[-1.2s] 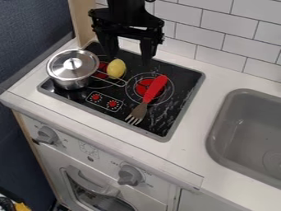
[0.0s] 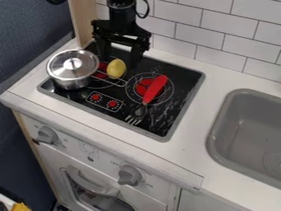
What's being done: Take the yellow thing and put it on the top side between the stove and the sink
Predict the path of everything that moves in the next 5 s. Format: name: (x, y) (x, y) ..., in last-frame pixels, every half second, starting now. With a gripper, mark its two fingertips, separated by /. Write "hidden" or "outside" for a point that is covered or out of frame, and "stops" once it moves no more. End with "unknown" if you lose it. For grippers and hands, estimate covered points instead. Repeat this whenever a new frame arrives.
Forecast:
yellow toy potato: (116, 69) (118, 66) (119, 62) (120, 59) (154, 58) (196, 58) (208, 72) (209, 82) (208, 84) stops
black robot gripper: (105, 61)/(134, 67) (106, 61)/(133, 68) (107, 62)/(132, 68) (108, 63)/(131, 69) (141, 63)/(164, 69) (182, 63)/(206, 70) (194, 76)/(217, 84) (194, 85)/(221, 94) (191, 85)/(220, 95) (190, 62)/(221, 73) (190, 58)/(222, 68)

